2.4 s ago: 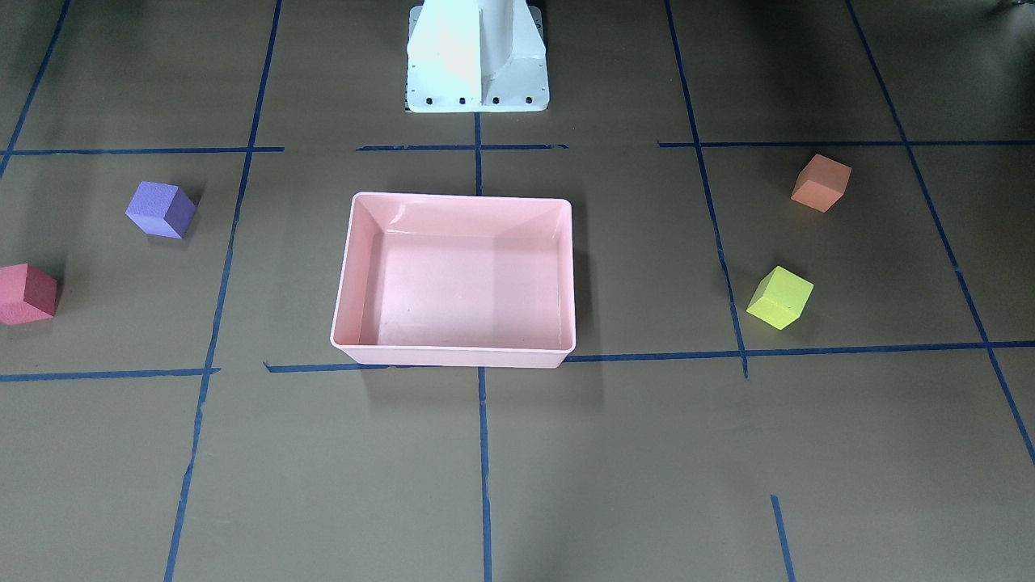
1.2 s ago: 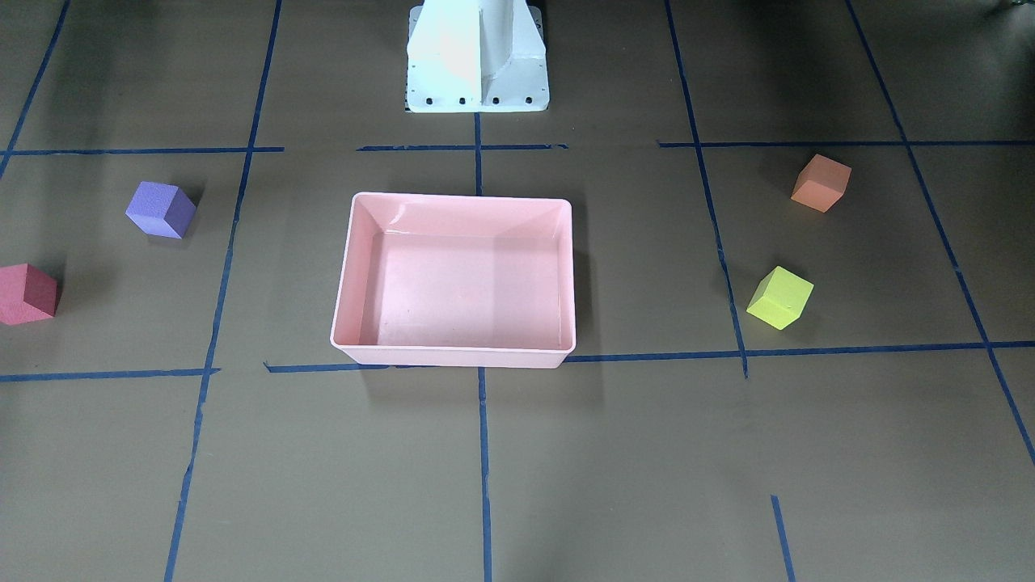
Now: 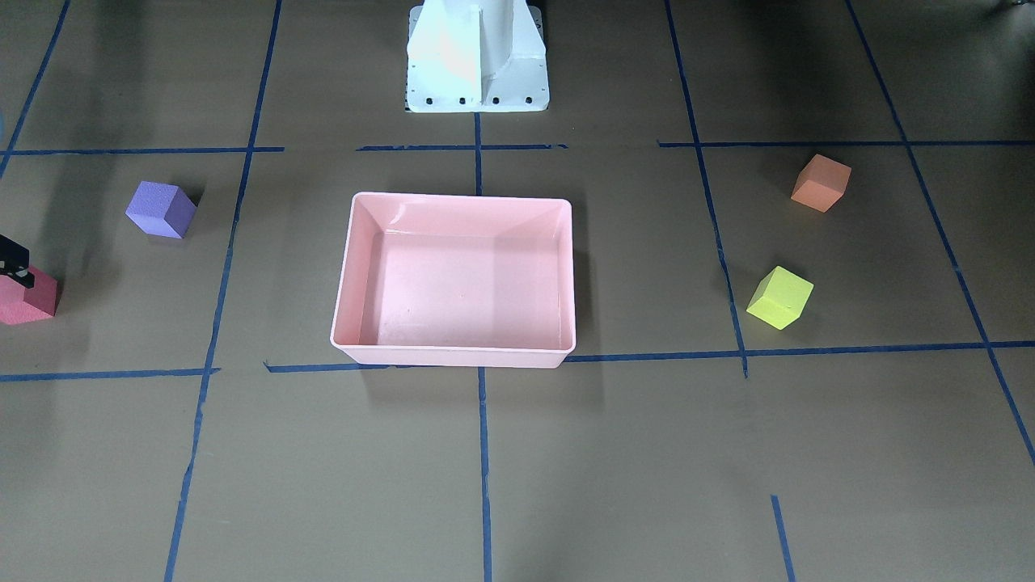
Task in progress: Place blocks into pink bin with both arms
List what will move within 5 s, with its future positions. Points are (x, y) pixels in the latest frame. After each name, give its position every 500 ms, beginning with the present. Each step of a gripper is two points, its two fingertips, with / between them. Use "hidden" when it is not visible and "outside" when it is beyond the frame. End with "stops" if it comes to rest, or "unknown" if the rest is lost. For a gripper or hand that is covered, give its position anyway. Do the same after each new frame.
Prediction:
red block: (24, 294) (24, 294) (62, 297) (119, 301) (211, 297) (383, 274) (406, 302) (412, 314) stops
robot's left gripper: outside outside outside outside outside outside outside outside (979, 237)/(912, 212) (905, 266)/(845, 238) (837, 297)/(783, 271)
robot's right gripper: (26, 282)/outside (43, 284)/outside (56, 292)/(12, 304) (93, 295)/(48, 308) (250, 292)/(205, 297) (409, 275)/(366, 272) (434, 274)/(368, 267) (333, 306)/(258, 309) (107, 337)/(18, 359) outside outside

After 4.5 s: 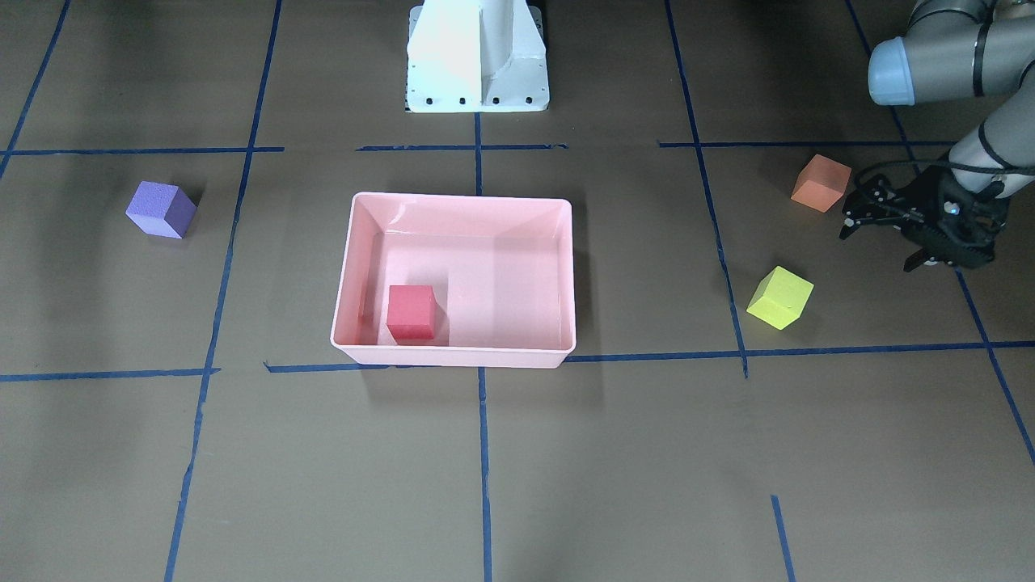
yellow block: (779, 297) (779, 297) (779, 297) (779, 297) (758, 300) (737, 303) (690, 295) (602, 275) (527, 264) (539, 288) (539, 289)
robot's left gripper: (901, 269)/(841, 240) (834, 298)/(780, 272) (808, 298)/(756, 273) (796, 301)/(746, 277) (775, 303)/(741, 287) (769, 310)/(735, 295) (708, 303)/(670, 296) (572, 250)/(529, 247) (555, 230)/(487, 226) (567, 232)/(500, 230) (574, 231)/(508, 229)
robot's right gripper: outside outside outside outside outside outside outside outside (37, 192)/outside (121, 195)/(59, 198) (164, 198)/(106, 197)

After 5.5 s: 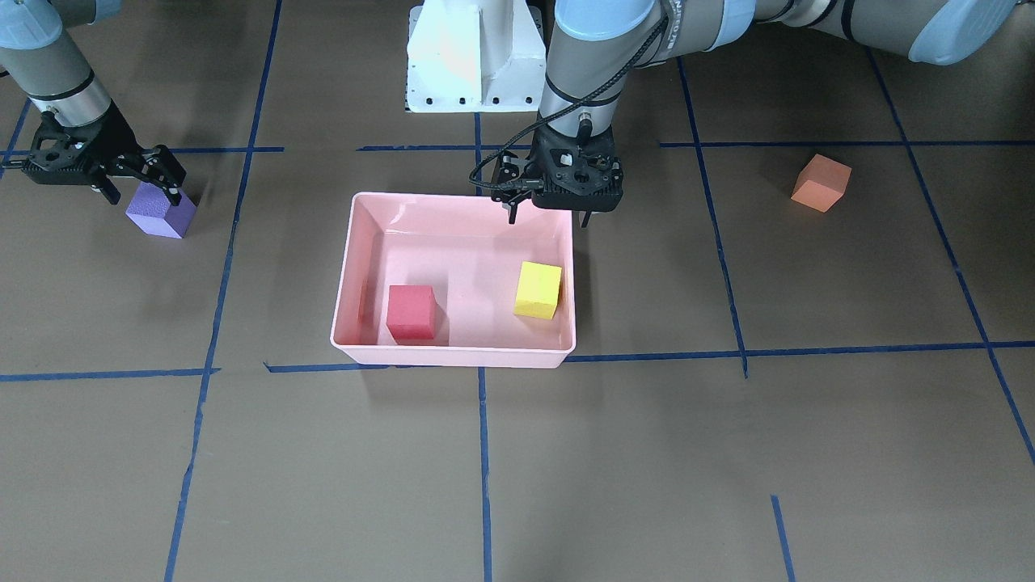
purple block: (160, 209) (165, 206) (170, 204) (243, 205) (318, 207) (393, 208) (422, 228) (449, 247) (469, 262) stops
robot's left gripper: (575, 230)/(509, 227) (582, 224)/(516, 221) (598, 223)/(532, 218) (689, 235)/(624, 218) (790, 237)/(727, 212) (871, 221)/(810, 192) (899, 205)/(841, 179) (911, 195)/(854, 174) (879, 198)/(825, 181) (861, 201)/(810, 185) (845, 196)/(796, 180)
robot's right gripper: (174, 202)/(117, 201) (177, 207)/(128, 206) (190, 203)/(152, 203) (222, 201)/(184, 205) (311, 202)/(268, 202) (417, 208)/(374, 202) (477, 211)/(411, 200) (381, 199)/(308, 194) (287, 193)/(209, 194) (269, 194)/(191, 196) (265, 196)/(187, 197)

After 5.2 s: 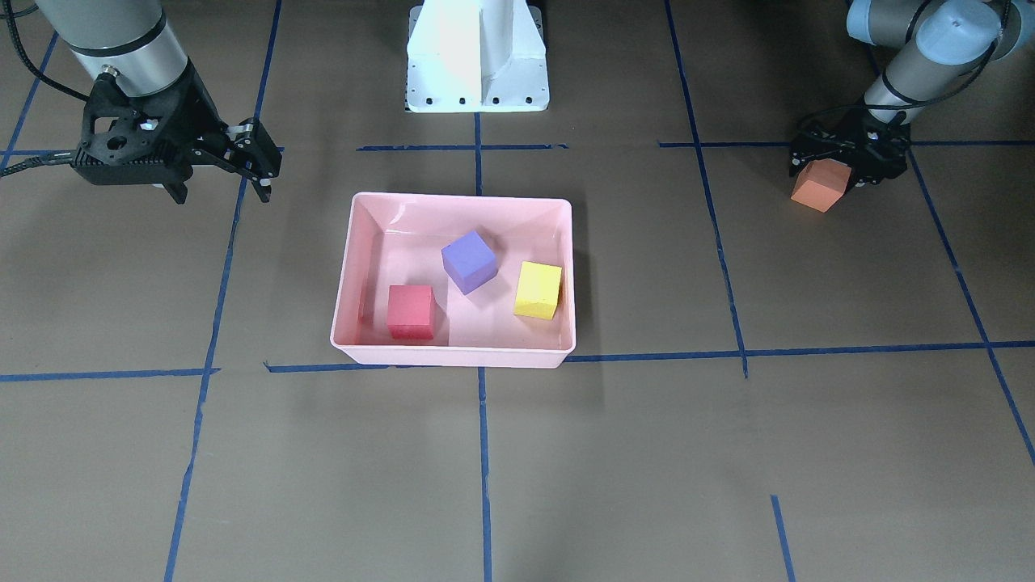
orange block: (821, 183) (787, 177) (752, 171) (717, 165) (602, 211) (485, 258) (480, 280) (480, 301) stops
robot's left gripper: (836, 194)/(788, 178) (821, 193)/(785, 180) (798, 179)/(766, 167) (734, 176)/(696, 166) (600, 191)/(556, 187) (514, 229)/(447, 230) (582, 226)/(513, 221) (745, 246)/(675, 229) (1021, 256)/(941, 233) outside outside
robot's right gripper: (264, 197)/(186, 198) (263, 197)/(186, 199) (216, 199)/(136, 207) (48, 200)/outside outside outside outside outside stops

